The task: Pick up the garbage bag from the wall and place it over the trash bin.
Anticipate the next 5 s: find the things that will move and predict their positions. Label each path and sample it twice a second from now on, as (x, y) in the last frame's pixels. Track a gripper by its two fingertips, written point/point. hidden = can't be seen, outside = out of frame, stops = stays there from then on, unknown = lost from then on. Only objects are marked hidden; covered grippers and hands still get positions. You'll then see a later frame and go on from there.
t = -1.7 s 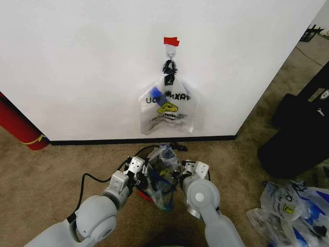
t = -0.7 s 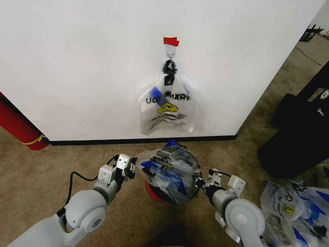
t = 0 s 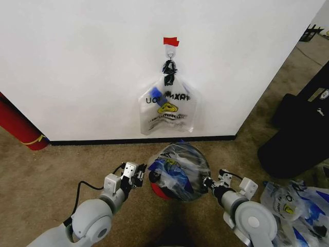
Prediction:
clear plastic garbage bag with blue handles: (179, 171) (183, 171) (186, 171) (184, 172) (184, 170) (188, 170) (194, 168) (192, 169) (192, 171) (197, 172) (195, 164)
black trash bin with red base: (180, 172) (185, 172) (188, 173) (185, 173) (185, 172) (190, 169) (197, 165) (193, 167) (194, 168) (198, 171) (195, 166)
robot's left gripper: (144, 164)/(146, 165) (139, 151)/(153, 157) (156, 158)/(176, 170) (155, 161)/(169, 169) (160, 166)/(162, 168) (165, 171)/(166, 171) (168, 192)/(168, 192) (165, 189)/(165, 189) (157, 183)/(165, 188) (138, 160)/(156, 165) (145, 142)/(159, 136)
robot's right gripper: (202, 176)/(202, 176) (212, 177)/(212, 176) (209, 176)/(209, 176) (206, 175)/(206, 175) (205, 174)/(205, 174) (214, 174)/(213, 174) (219, 172)/(219, 172) (215, 174)/(215, 174) (216, 173)/(216, 173) (219, 166)/(219, 166) (215, 151)/(215, 151)

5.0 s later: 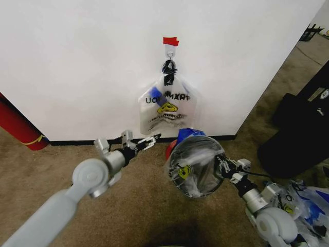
clear plastic garbage bag with blue handles: (195, 164) (194, 165) (193, 167) (191, 168) (188, 169) (184, 169) (185, 167) (187, 164) (192, 162) (188, 161) (185, 161)
black trash bin with red base: (195, 166) (194, 167) (193, 168) (191, 169) (188, 170) (184, 171) (186, 168) (188, 166) (192, 162) (188, 162) (185, 162)
robot's left gripper: (145, 142)/(159, 136) (160, 142)/(173, 135) (170, 139)/(183, 135) (173, 140)/(179, 138) (175, 140)/(175, 140) (163, 140)/(163, 140) (156, 140)/(161, 139) (136, 136)/(151, 138) (153, 143)/(163, 147) (176, 157)/(177, 157) (183, 167)/(183, 167)
robot's right gripper: (215, 151)/(215, 151) (217, 153)/(217, 153) (213, 153)/(213, 153) (211, 154)/(211, 154) (210, 155)/(210, 155) (204, 154)/(204, 154) (205, 153)/(205, 153) (208, 154)/(208, 154) (215, 154)/(215, 154) (209, 153)/(209, 153) (207, 152)/(207, 152)

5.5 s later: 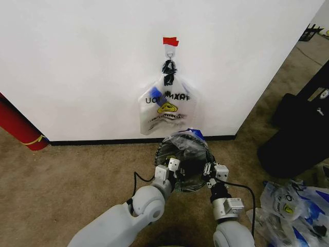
robot's left gripper: (184, 165)/(185, 165) (185, 164)/(185, 164) (186, 162)/(186, 162) (188, 160)/(188, 160) (189, 162)/(189, 162) (193, 163)/(193, 163) (190, 148)/(190, 148) (194, 150)/(195, 150) (196, 152)/(196, 152) (198, 153)/(199, 153) (198, 154)/(198, 154)

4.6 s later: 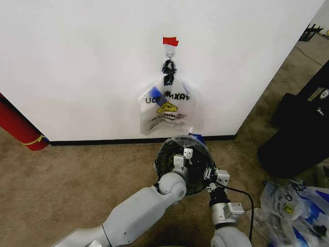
clear plastic garbage bag with blue handles: (185, 165) (186, 165) (186, 166) (186, 168) (182, 173) (177, 178) stops
black trash bin with red base: (185, 166) (186, 166) (188, 166) (188, 166) (184, 171) (179, 176) stops
robot's left gripper: (197, 154)/(197, 154) (199, 156)/(199, 156) (192, 146)/(192, 146) (139, 135)/(139, 135) (102, 142)/(102, 142) (100, 151)/(101, 151) (101, 149)/(101, 149) (104, 151)/(104, 151) (102, 150)/(107, 148) (93, 142)/(112, 140) (93, 145)/(118, 146)
robot's right gripper: (208, 158)/(208, 158) (208, 158)/(208, 158) (211, 160)/(211, 160) (212, 164)/(212, 164) (204, 169)/(204, 168) (199, 172)/(199, 172) (199, 172)/(198, 172) (203, 173)/(195, 170) (215, 167)/(198, 162) (248, 160)/(225, 156) (263, 161)/(235, 158)

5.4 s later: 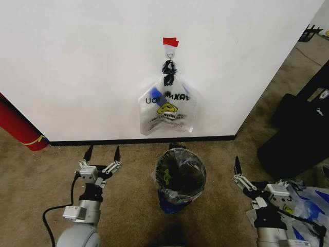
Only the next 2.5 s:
robot's left gripper: (93, 146)/(117, 147) (103, 139)/(127, 141) (100, 142)/(124, 143) stops
robot's right gripper: (269, 162)/(239, 159) (266, 163)/(235, 161) (261, 162)/(231, 160) (262, 159)/(231, 158) stops

